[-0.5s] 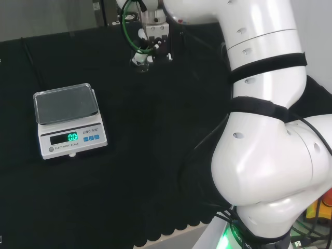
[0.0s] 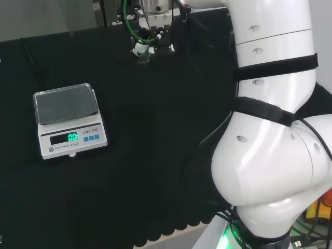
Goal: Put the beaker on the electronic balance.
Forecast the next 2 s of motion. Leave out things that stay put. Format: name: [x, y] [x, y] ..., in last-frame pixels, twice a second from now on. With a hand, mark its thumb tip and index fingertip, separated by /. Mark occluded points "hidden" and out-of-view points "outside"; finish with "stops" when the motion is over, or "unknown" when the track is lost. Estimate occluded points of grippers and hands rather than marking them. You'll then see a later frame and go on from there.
clear glass beaker: [141, 49] [132, 53] [101, 70] [76, 84] [69, 91]
five-fingered robot hand: [133, 55]/[139, 43] [126, 62]/[131, 47] [97, 81]/[101, 63] [73, 96]/[76, 76] [67, 103]/[69, 83]

